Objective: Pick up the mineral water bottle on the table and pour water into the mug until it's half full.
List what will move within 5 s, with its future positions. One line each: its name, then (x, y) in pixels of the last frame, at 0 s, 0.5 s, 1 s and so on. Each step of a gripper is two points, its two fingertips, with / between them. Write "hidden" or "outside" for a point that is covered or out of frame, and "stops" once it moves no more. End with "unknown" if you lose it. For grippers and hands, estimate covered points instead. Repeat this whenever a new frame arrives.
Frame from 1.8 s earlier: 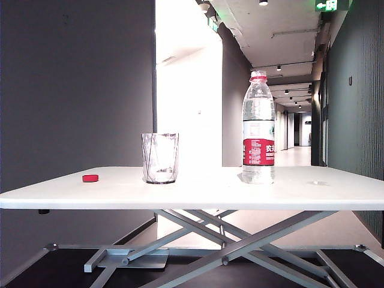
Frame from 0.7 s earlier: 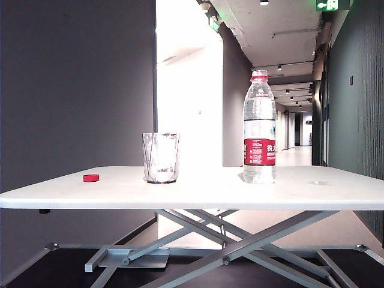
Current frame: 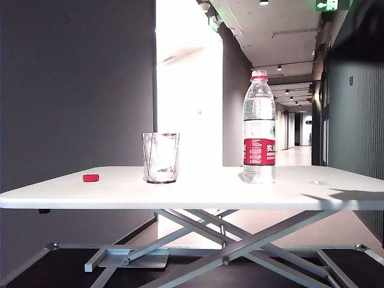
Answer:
robot's right gripper: (326, 58)/(358, 59) (298, 80)/(331, 79) (280, 115)/(309, 113) (272, 135)/(297, 133) (259, 138)/(280, 136) (251, 144)/(270, 141) (248, 135)/(266, 134) (243, 133)/(262, 133) (242, 133)/(262, 132) (243, 130)/(261, 129) (246, 129)/(257, 129)

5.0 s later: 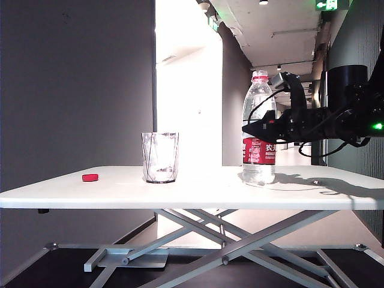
clear water bottle with red label: (259, 128) (259, 128) (258, 122) (248, 123) (230, 128) (219, 132) (222, 132) (222, 136) (224, 138) (224, 136) (224, 132)
robot's right gripper: (246, 129)/(257, 129) (247, 129)/(256, 128) (248, 122)/(256, 123) (232, 124)/(241, 122) (213, 132)/(223, 127) (207, 130)/(217, 123) (211, 138)/(218, 128) (212, 140)/(219, 129) (213, 146)/(217, 134) (218, 145)/(219, 133) (219, 140)/(219, 128)

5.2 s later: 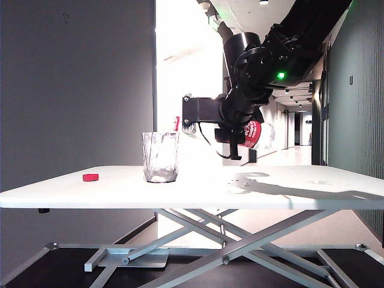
clear water bottle with red label: (224, 130) (224, 124) (224, 123) (224, 122) (222, 123) (218, 128) (242, 112) (233, 127) stops
robot's right gripper: (220, 140)/(219, 127) (220, 133)/(218, 121) (220, 133)/(218, 120) (220, 131)/(218, 119) (215, 133)/(216, 121) (208, 131)/(218, 126) (231, 113)/(239, 113) (222, 127)/(227, 126) (218, 127)/(224, 127) (214, 129)/(226, 128) (220, 127)/(231, 128)

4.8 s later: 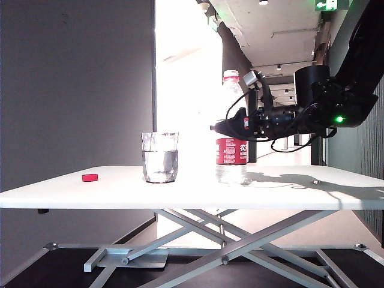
robot's right gripper: (213, 129)/(226, 128) (235, 124)/(242, 129) (258, 117)/(259, 124) (270, 90)/(270, 91) (324, 98)/(326, 99) (381, 81)/(383, 82) outside outside outside outside outside

